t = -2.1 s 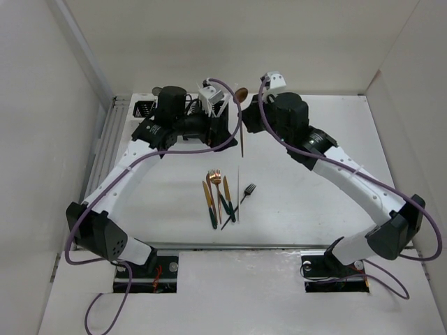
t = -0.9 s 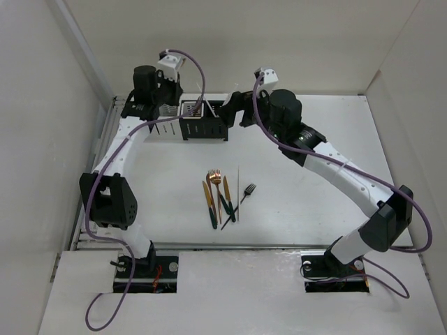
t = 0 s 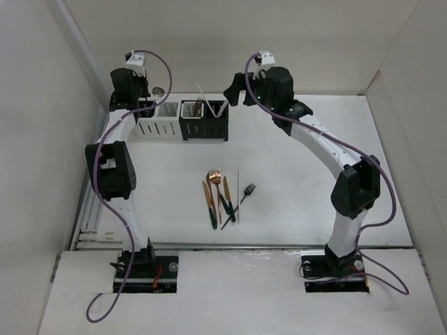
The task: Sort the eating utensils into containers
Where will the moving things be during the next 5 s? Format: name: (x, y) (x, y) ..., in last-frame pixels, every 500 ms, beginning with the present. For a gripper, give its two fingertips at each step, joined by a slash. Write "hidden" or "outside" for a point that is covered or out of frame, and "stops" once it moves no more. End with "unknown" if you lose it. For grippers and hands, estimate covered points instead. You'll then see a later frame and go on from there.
copper spoon: (145, 94) (153, 103) stops
white chopstick: (238, 194) (238, 194) (238, 194) (238, 194) (238, 194) (238, 194) (238, 192) (243, 178) (245, 153) (228, 77) (222, 75)
gold knife with green handle: (229, 199) (229, 199) (229, 199) (229, 199) (229, 199) (229, 199) (229, 199) (225, 195) (222, 193) stops
robot's left gripper: (145, 82)/(147, 82) (132, 96)/(153, 98) (123, 75)/(148, 76) (216, 144)/(231, 157) (236, 177)/(246, 185) (236, 183)/(244, 187) (235, 190)/(240, 192) (244, 188)/(245, 188) (252, 146)/(253, 147) (224, 64)/(226, 64) (217, 80)/(219, 81)
robot's right gripper: (225, 92)/(245, 88) (238, 92)/(259, 88) (233, 115)/(250, 112) (277, 130)/(293, 134) (311, 133)/(327, 140) (316, 144)/(332, 149) (321, 144)/(338, 150) (327, 140)/(345, 146) (317, 126)/(336, 129) (278, 124)/(295, 121) (270, 106)/(287, 102)

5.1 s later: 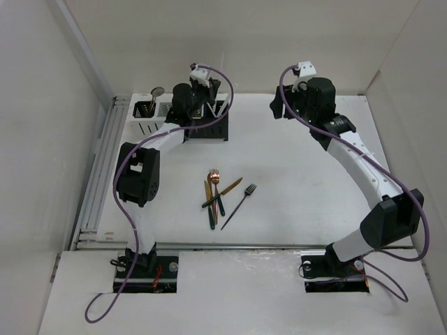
white chopstick: (221, 80) (227, 100) stops
copper fork: (216, 195) (216, 195) (216, 195) (216, 195) (216, 195) (216, 195) (216, 195) (217, 195) (217, 195) (221, 195) (229, 195)
gold fork with green handle: (217, 193) (217, 193) (217, 193) (217, 193) (217, 193) (217, 193) (217, 193) (218, 193) (219, 193) (223, 193) (232, 194)
robot's left gripper: (218, 81)/(219, 81) (212, 90)/(225, 97) (203, 86)/(216, 99) (212, 178)/(217, 185) (213, 191)/(217, 199) (217, 184)/(221, 193) (209, 193)/(213, 202) (213, 187)/(218, 196) (215, 196)/(218, 206) (216, 198)/(219, 205) (220, 196)/(221, 198)
robot's right gripper: (270, 104)/(286, 101) (271, 111)/(289, 107) (267, 126)/(287, 120) (282, 141)/(302, 137) (287, 147)/(307, 144) (287, 148)/(307, 145) stops

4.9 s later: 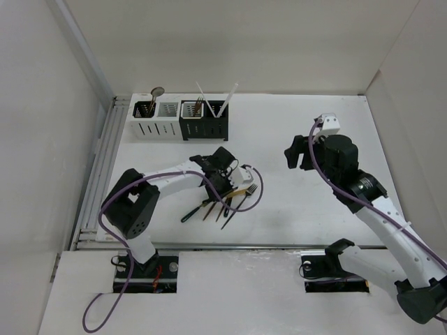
gold knife with green handle: (225, 196) (203, 103) (179, 77) (176, 89) (176, 99) (175, 103) stops
gold knife with green handle: (202, 205) (202, 205) (202, 205) (202, 205) (202, 205) (202, 205) (202, 205) (202, 203) (202, 193) (201, 188) (209, 165)
robot's left gripper: (219, 197)/(220, 199) (199, 113)/(201, 115) (177, 83)/(179, 84) (172, 93)/(175, 94) (168, 100)/(182, 105) (162, 94)/(176, 105) (189, 193)/(189, 206) (195, 201)/(196, 217) (195, 195)/(197, 202) (197, 189)/(198, 191) (205, 162)/(206, 164)
robot's right gripper: (285, 150)/(306, 148) (272, 137)/(292, 134) (260, 116)/(279, 111) (263, 103)/(282, 98) (266, 104)/(286, 99) (271, 114)/(292, 109) (264, 146)/(284, 140) (283, 153)/(304, 151) (290, 154)/(311, 154) stops

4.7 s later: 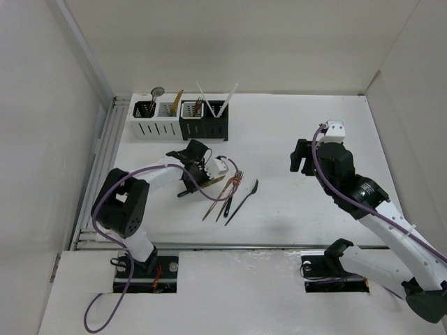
gold knife with green handle: (201, 186) (213, 152) (192, 110) (177, 88) (177, 98) (177, 102) stops
copper knife: (218, 198) (218, 198) (218, 198) (218, 198) (218, 198) (218, 198) (218, 198) (218, 198) (218, 196) (216, 179) (213, 135)
robot's left gripper: (196, 187)/(197, 189) (208, 155)/(209, 157) (182, 77)/(184, 78) (174, 92)/(176, 93) (163, 97)/(176, 103) (192, 101)/(201, 109) (219, 180)/(225, 190) (214, 194)/(220, 203) (221, 192)/(222, 194) (217, 180)/(218, 181) (218, 127)/(219, 128)
robot's right gripper: (292, 154)/(314, 154) (289, 151)/(310, 151) (273, 134)/(295, 131) (269, 115)/(291, 113) (270, 114)/(292, 112) (278, 136)/(300, 136) (292, 154)/(314, 158) (301, 160)/(324, 164) (305, 158)/(329, 163) (309, 154)/(334, 158) (303, 145)/(327, 150)

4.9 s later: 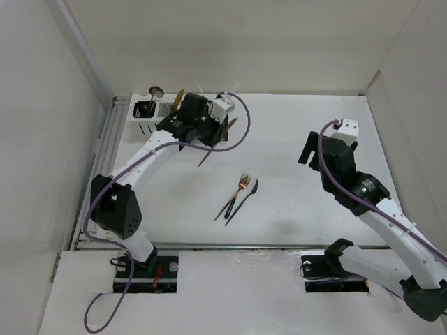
copper knife: (218, 142) (173, 81) (175, 88) (172, 100) hidden (172, 100) stops
copper fork: (233, 197) (233, 197) (233, 197) (233, 197) (233, 197) (233, 197) (233, 197) (234, 197) (233, 197) (231, 195) (226, 184)
black fork: (242, 202) (242, 202) (242, 202) (242, 202) (242, 202) (242, 202) (242, 202) (242, 202) (242, 202) (244, 204) (254, 210)
robot's left gripper: (219, 139)/(221, 140) (173, 76)/(174, 77) (175, 82)/(177, 83) (164, 95)/(174, 98) (197, 98)/(208, 107) (230, 184)/(233, 194) (226, 194)/(229, 201) (225, 192)/(229, 201) (230, 192)/(233, 202) (231, 191)/(234, 201) (234, 189)/(234, 190)
robot's right gripper: (306, 147)/(329, 152) (280, 130)/(303, 134) (290, 114)/(312, 121) (294, 111)/(316, 118) (291, 126)/(314, 131) (310, 147)/(333, 153) (315, 152)/(338, 160) (320, 155)/(343, 163) (322, 156)/(346, 164) (324, 156)/(348, 164) (325, 155)/(349, 163)

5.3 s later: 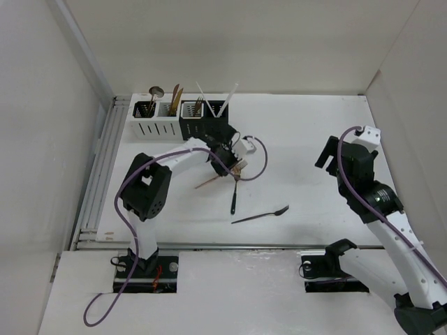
copper fork: (221, 175) (195, 85) (190, 76) (197, 93) (200, 99) (202, 102) (202, 102) (202, 102) hidden (202, 102) (202, 102)
gold fork with green handle: (235, 190) (235, 190) (235, 190) (235, 190) (235, 190) (235, 190) (235, 189) (236, 180) (224, 109) (204, 83) (196, 99)
robot's left gripper: (227, 174)/(228, 175) (202, 82)/(203, 83) (190, 70)/(191, 71) (197, 88)/(200, 89) (191, 87)/(205, 96) (227, 161)/(241, 181) (224, 188)/(237, 202) (234, 186)/(236, 187) (233, 120)/(235, 122) (197, 83)/(200, 84) (188, 96)/(199, 100)
robot's right gripper: (324, 152)/(348, 160) (300, 135)/(323, 140) (284, 109)/(306, 113) (287, 101)/(309, 105) (292, 107)/(316, 111) (309, 133)/(334, 139) (319, 148)/(345, 154) (319, 148)/(345, 154) (303, 133)/(328, 137) (286, 119)/(310, 123) (285, 115)/(308, 119)

